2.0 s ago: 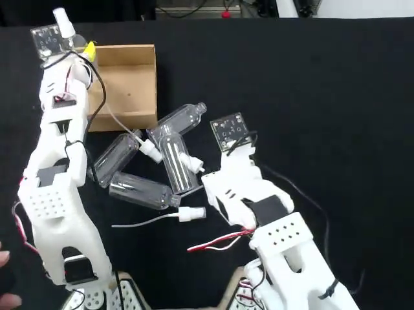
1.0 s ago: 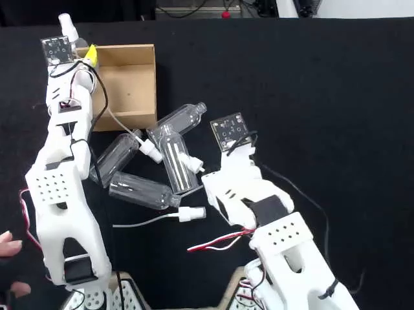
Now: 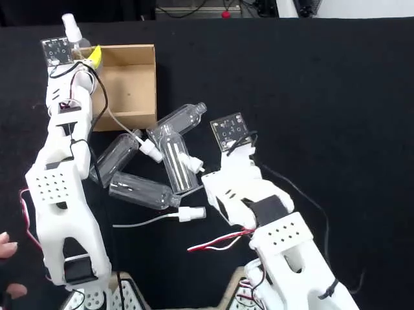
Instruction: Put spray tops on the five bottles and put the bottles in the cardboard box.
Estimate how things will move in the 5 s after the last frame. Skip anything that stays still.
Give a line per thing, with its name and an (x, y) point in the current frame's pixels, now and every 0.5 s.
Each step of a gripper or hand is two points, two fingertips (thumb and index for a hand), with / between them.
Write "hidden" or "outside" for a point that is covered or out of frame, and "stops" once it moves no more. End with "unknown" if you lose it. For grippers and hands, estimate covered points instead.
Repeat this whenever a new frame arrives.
white spray top with tube: (205, 172) (205, 172) (205, 172) (205, 172) (205, 172) (205, 172) hidden hidden hidden (208, 181) (209, 182)
left gripper: (67, 48)/(100, 45) (67, 49)/(100, 45) (63, 49)/(96, 46) (56, 53)/(91, 49) (50, 73)/(85, 70) (34, 111)/(69, 113) (44, 128)/(79, 134) (53, 142)/(87, 151) stops
right gripper: (204, 170)/(223, 162) (204, 170)/(223, 162) (204, 170)/(223, 162) (204, 170)/(223, 162) (204, 170)/(223, 162) (204, 170)/(223, 162) (175, 165)/(194, 155) (151, 161)/(170, 148) (148, 161)/(167, 147) (145, 160)/(164, 146) (144, 160)/(159, 148)
human hand: (27, 290)/(17, 246) (19, 292)/(8, 246) outside outside outside outside outside outside outside outside outside

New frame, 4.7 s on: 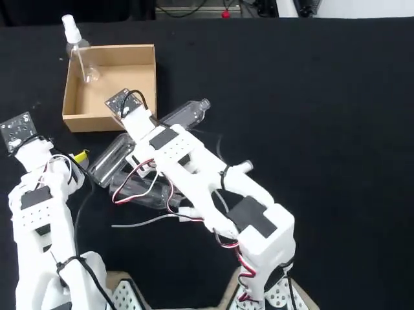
white spray top with tube: (139, 142) (138, 144) (151, 144) (209, 145) (271, 172) (285, 224) (285, 210) (285, 214) (285, 215) (286, 215) (294, 209)
right gripper: (144, 160)/(162, 146) (144, 160)/(158, 150) (157, 160)/(168, 152) (219, 165)/(229, 156) (291, 190)/(298, 180) (310, 234)/(311, 222) (307, 212)/(310, 201) (310, 215)/(313, 204) (310, 215)/(312, 204) (311, 213)/(313, 203) (311, 198)/(318, 190)

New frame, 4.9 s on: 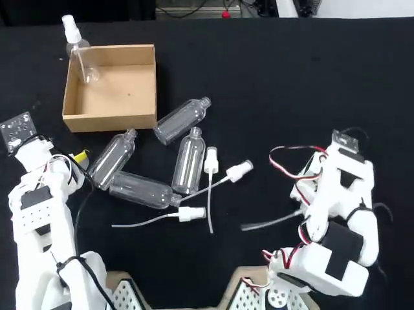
white spray top with tube: (289, 216) (316, 181) hidden hidden hidden hidden (312, 161) (301, 171) (320, 183) (347, 205) (349, 212)
left gripper: (53, 142)/(87, 151) (53, 142)/(87, 151) (53, 142)/(87, 151) (53, 142)/(87, 151) (53, 142)/(87, 151) (53, 142)/(87, 151) (54, 143)/(89, 153) (86, 158)/(116, 181) (116, 172)/(132, 209) (132, 177)/(140, 217) (138, 175)/(142, 218)
right gripper: (311, 206)/(317, 197) (312, 164)/(323, 164) (308, 162)/(320, 160) (303, 160)/(315, 158) (307, 162)/(319, 161) (315, 158)/(327, 158) (308, 132)/(320, 132) (294, 135)/(307, 134) (314, 146)/(327, 147) (343, 164)/(356, 166) (346, 170)/(359, 172)

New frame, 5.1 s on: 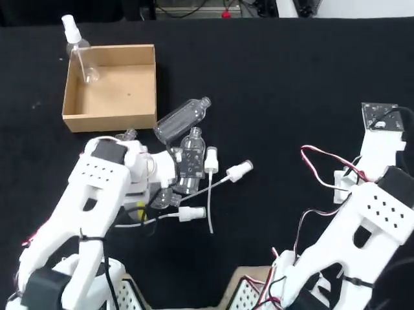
clear plastic bottle: (144, 191) (143, 194) (141, 196) (136, 190) (132, 183) (131, 181) (130, 181) (130, 181) (129, 177) (126, 173) (125, 173)
clear plastic bottle: (113, 160) (112, 159) (110, 158) (107, 156) stops
white spray top with tube: (349, 213) (347, 215) (345, 216) (345, 216) (344, 218) (343, 218) (343, 218) (343, 218) (343, 218) (338, 210) (308, 177)
left gripper: (140, 174)/(143, 218) (146, 178)/(151, 222) (149, 182)/(156, 224) (148, 183)/(155, 213) (144, 173)/(162, 202) (136, 170)/(153, 207) (134, 171)/(147, 208) (137, 171)/(149, 203) (138, 168)/(151, 197) (133, 165)/(150, 191) (128, 161)/(152, 182)
right gripper: (346, 171)/(359, 173) (343, 173)/(356, 175) (341, 176)/(354, 178) (341, 176)/(354, 178) (339, 178)/(352, 180) (338, 179)/(351, 181) (338, 179)/(351, 181) (338, 179)/(351, 181) (338, 179)/(351, 181) (333, 170)/(346, 171) (304, 140)/(319, 140)

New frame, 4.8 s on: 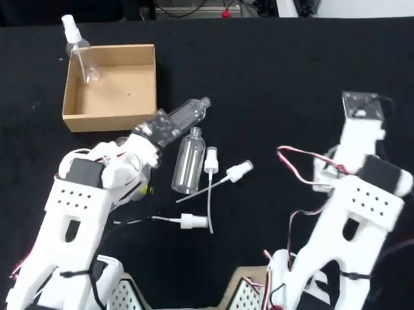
clear plastic bottle: (123, 173) (128, 172) (132, 168) (136, 165) (136, 166) (136, 166) (138, 165) (139, 159) (141, 148) (141, 145) (142, 141)
white spray top with tube: (329, 198) (278, 146) (254, 109) (234, 81) (210, 72) (196, 72) (179, 79) (178, 77) (180, 74) (176, 62) (173, 50)
left gripper: (127, 165)/(149, 191) (129, 156)/(156, 170) (129, 151)/(157, 165) (130, 150)/(160, 164) (130, 150)/(160, 163) (131, 149)/(161, 163) (131, 146)/(162, 160) (132, 141)/(162, 153) (132, 132)/(164, 140) (132, 128)/(164, 136) (132, 125)/(165, 132)
right gripper: (325, 156)/(338, 156) (273, 114)/(289, 114) (249, 75)/(271, 77) (229, 48)/(253, 52) (204, 39)/(229, 42) (190, 41)/(213, 43) (169, 48)/(193, 48) (170, 47)/(195, 47) (173, 43)/(198, 43) (167, 31)/(193, 31) (162, 20)/(188, 19)

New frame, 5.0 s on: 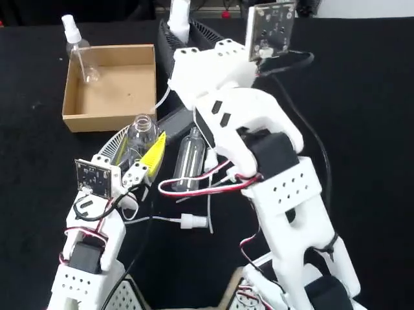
white spray top with tube: (173, 50) (170, 50) (161, 57) (156, 64) (156, 65) (155, 61) (148, 75) (138, 99) (140, 117) (144, 127) (141, 127)
right gripper: (162, 20)/(188, 19) (158, 20)/(185, 20) (147, 27)/(173, 25) (143, 36)/(168, 30) (142, 37)/(167, 30) (141, 33)/(166, 26) (132, 48)/(155, 39) (120, 76)/(142, 65) (124, 96)/(146, 86) (131, 106)/(154, 96) (127, 107)/(150, 97)

